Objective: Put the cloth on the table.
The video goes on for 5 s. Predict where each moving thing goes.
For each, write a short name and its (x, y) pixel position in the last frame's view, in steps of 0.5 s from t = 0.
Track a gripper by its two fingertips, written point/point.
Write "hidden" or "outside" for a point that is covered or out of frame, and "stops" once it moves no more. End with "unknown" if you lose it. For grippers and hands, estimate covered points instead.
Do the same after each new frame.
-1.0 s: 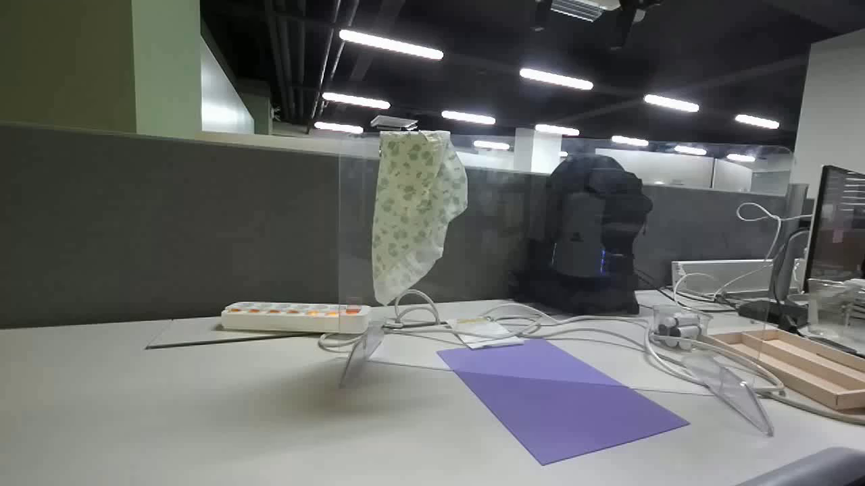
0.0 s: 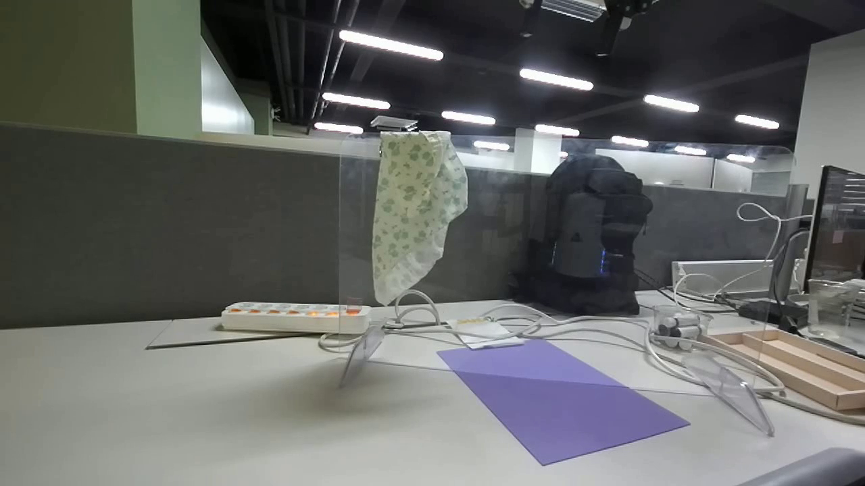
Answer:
black robot gripper: (526, 36)/(603, 55) outside outside outside outside (466, 59)/(541, 73) (421, 104)/(489, 115) (406, 99)/(473, 111) (408, 116)/(472, 127) (409, 136)/(469, 146) (420, 153)/(450, 158)

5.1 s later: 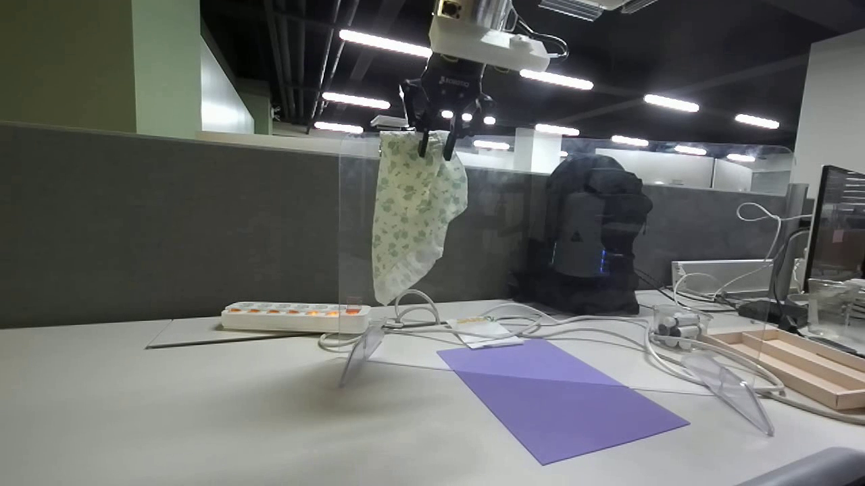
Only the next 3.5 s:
green floral cloth: (416, 211) (417, 210) (421, 207) (424, 203) (455, 228) (486, 370) (474, 389) (476, 433)
black robot gripper: (422, 155)/(447, 159) (427, 158)/(434, 160) (420, 175)/(429, 176) (441, 216)/(450, 218) (482, 278)/(492, 279) (487, 294)/(496, 295) (485, 294)/(499, 295) (481, 297)/(510, 296)

